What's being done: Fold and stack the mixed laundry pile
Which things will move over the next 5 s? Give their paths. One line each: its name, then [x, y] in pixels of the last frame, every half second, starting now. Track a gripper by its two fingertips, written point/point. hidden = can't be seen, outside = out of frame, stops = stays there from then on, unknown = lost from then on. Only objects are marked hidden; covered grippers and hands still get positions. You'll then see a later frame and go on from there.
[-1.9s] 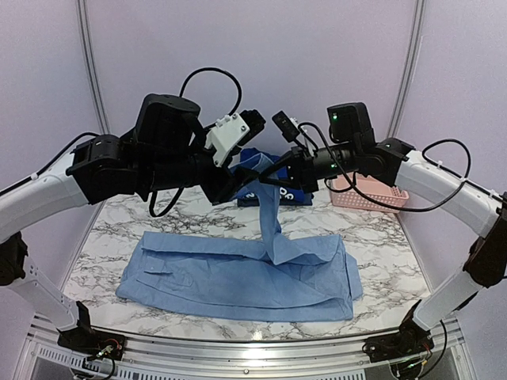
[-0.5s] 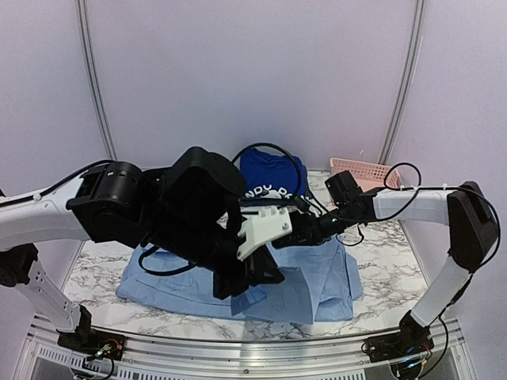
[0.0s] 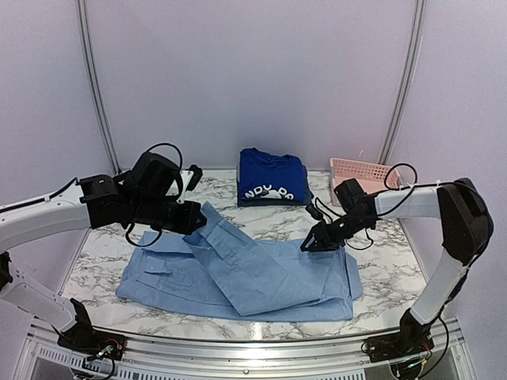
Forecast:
light blue button-up shirt: [242, 275] [242, 277] [242, 278] [242, 278] [245, 272] [247, 267] [247, 267] [247, 267] [248, 267] [257, 266] [265, 266]
robot's left gripper: [206, 222]/[206, 222] [165, 242]/[165, 242] [144, 242]/[157, 240] [164, 238]/[186, 241] [166, 257]/[186, 261] [163, 239]/[192, 236] [168, 236]/[193, 232] [174, 256]/[197, 258] [131, 222]/[153, 206] [134, 224]/[155, 209] [135, 225]/[157, 212]
robot's right gripper: [302, 248]/[309, 249] [304, 250]/[312, 250] [304, 234]/[312, 234] [309, 243]/[318, 243] [314, 242]/[323, 241] [308, 217]/[318, 215] [277, 258]/[286, 256] [283, 262]/[293, 260] [264, 208]/[288, 197] [259, 244]/[278, 242] [285, 257]/[302, 253]

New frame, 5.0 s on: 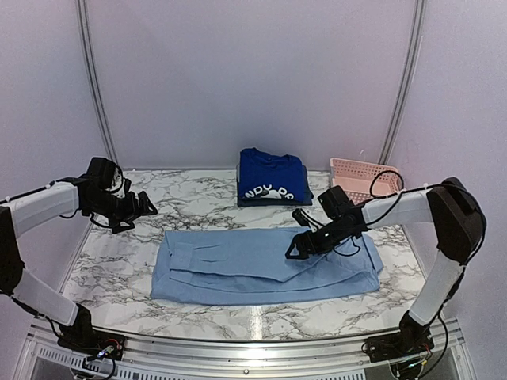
light blue button-up shirt: [265, 266] [280, 262] [280, 262] [280, 262] [277, 260] [273, 257] [281, 255] [299, 255] [293, 261] [271, 258] [283, 256]
robot's left gripper: [135, 225]/[157, 212] [153, 233]/[172, 224] [165, 237]/[181, 229] [178, 237]/[193, 232] [180, 235]/[180, 235] [175, 218]/[175, 218] [206, 192]/[206, 192] [266, 204]/[266, 204] [261, 242]/[261, 242] [234, 215]/[234, 215] [265, 197]/[265, 197]
robot's right gripper: [288, 256]/[305, 252] [248, 244]/[266, 230] [183, 287]/[197, 270] [183, 299]/[196, 281] [185, 288]/[186, 286] [181, 276]/[181, 276] [204, 261]/[204, 261] [265, 264]/[265, 264] [269, 284]/[269, 284] [227, 274]/[227, 274] [268, 268]/[268, 268]

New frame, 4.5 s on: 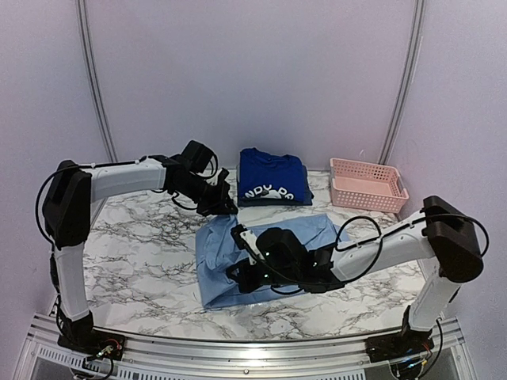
light blue button-up shirt: [269, 257] [284, 256] [299, 255] [297, 254] [295, 253] [297, 254] [294, 252] [290, 248] [285, 245] [280, 253] [275, 264]
robot's left gripper: [236, 212]/[236, 212] [267, 199]/[267, 199] [278, 229]/[278, 229] [250, 220]/[272, 210] [226, 229]/[247, 224] [225, 231]/[246, 228] [229, 234]/[248, 231] [230, 246]/[242, 245] [221, 261]/[231, 262] [224, 219]/[238, 218] [219, 279]/[227, 281]
robot's right gripper: [228, 272]/[228, 272] [270, 269]/[270, 269] [301, 280]/[301, 280] [308, 277]/[308, 277] [307, 259]/[307, 259] [316, 262]/[316, 262] [325, 279]/[325, 279] [316, 267]/[316, 267] [303, 265]/[305, 265] [302, 271]/[303, 271] [313, 274]/[328, 279]

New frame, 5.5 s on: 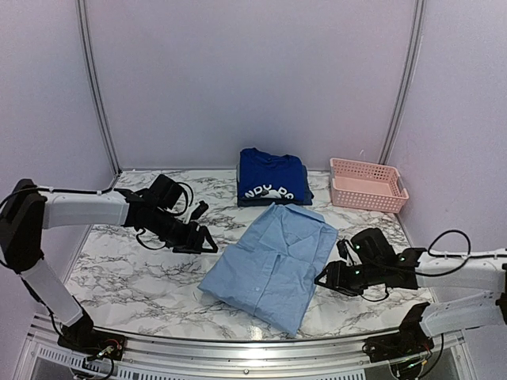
light blue button-up shirt: [273, 267] [273, 267] [258, 266] [246, 265] [244, 263] [243, 262] [242, 261] [243, 261] [244, 258] [246, 250] [246, 251]
robot's left gripper: [202, 252]/[217, 251] [230, 237]/[243, 237] [229, 271]/[229, 271] [210, 250]/[212, 250] [186, 247]/[200, 242] [185, 262]/[195, 259] [188, 258]/[201, 255] [205, 256]/[205, 256] [213, 252]/[213, 252] stops
robot's right gripper: [316, 280]/[330, 285] [312, 274]/[328, 280] [307, 264]/[321, 269] [282, 244]/[293, 247] [285, 247]/[296, 250] [274, 262]/[281, 264] [277, 262]/[277, 262] [278, 258]/[278, 258] [279, 263]/[279, 263] [278, 247]/[286, 248] [236, 237]/[249, 241]

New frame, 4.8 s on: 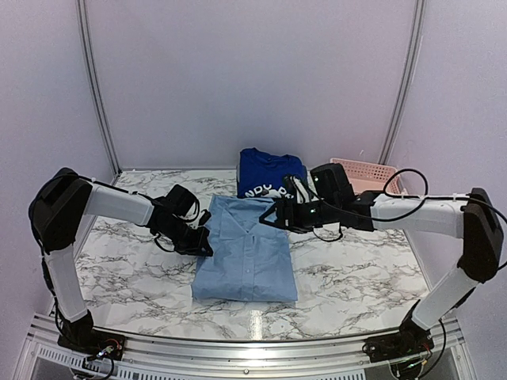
light blue button-up shirt: [246, 250] [246, 253] [242, 256] [242, 258] [242, 260] [242, 260] [242, 260] [242, 260] [242, 260] [243, 260] [245, 276]
robot's left gripper: [211, 254]/[211, 254] [211, 254]/[211, 254] [200, 236]/[215, 231] [211, 274]/[224, 265] [202, 303]/[214, 293] [214, 299]/[225, 295] [199, 297]/[216, 296] [196, 269]/[212, 301] [218, 299]/[220, 325] [227, 309]/[227, 310] [227, 300]/[227, 300]
robot's right gripper: [260, 221]/[274, 224] [224, 279]/[236, 284] [221, 281]/[232, 287] [233, 287]/[243, 295] [242, 305]/[250, 314] [235, 295]/[243, 303] [248, 313]/[256, 320] [224, 255]/[232, 257] [235, 254]/[238, 255] [236, 262]/[238, 262] [234, 295]/[237, 294]

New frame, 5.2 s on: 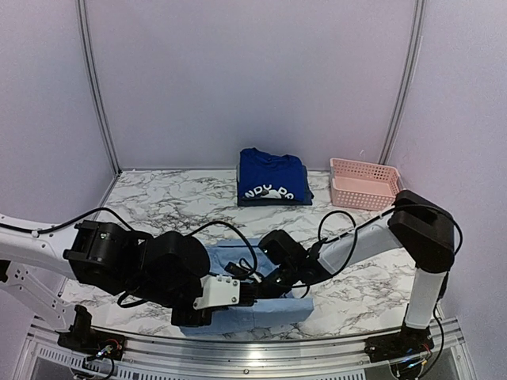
light blue button-up shirt: [246, 291] [246, 291] [245, 283] [243, 275] [242, 272] [242, 272] [242, 272] [240, 271] [237, 268] stops
robot's left gripper: [226, 307]/[226, 307] [227, 286]/[227, 286] [232, 258]/[232, 258] [227, 236]/[227, 236] [207, 190]/[222, 216] [177, 206]/[199, 209] [195, 232]/[212, 232] [198, 232]/[198, 232] [200, 238]/[200, 238] [180, 219]/[200, 213] [171, 154]/[190, 146]
robot's right gripper: [234, 315]/[238, 313] [234, 222]/[239, 222] [237, 249]/[242, 248] [238, 251]/[242, 251] [279, 208]/[289, 210] [288, 228]/[298, 231] [275, 242]/[284, 243] [274, 238]/[275, 238] [273, 239]/[273, 239] [272, 225]/[287, 223] [282, 159]/[301, 169]

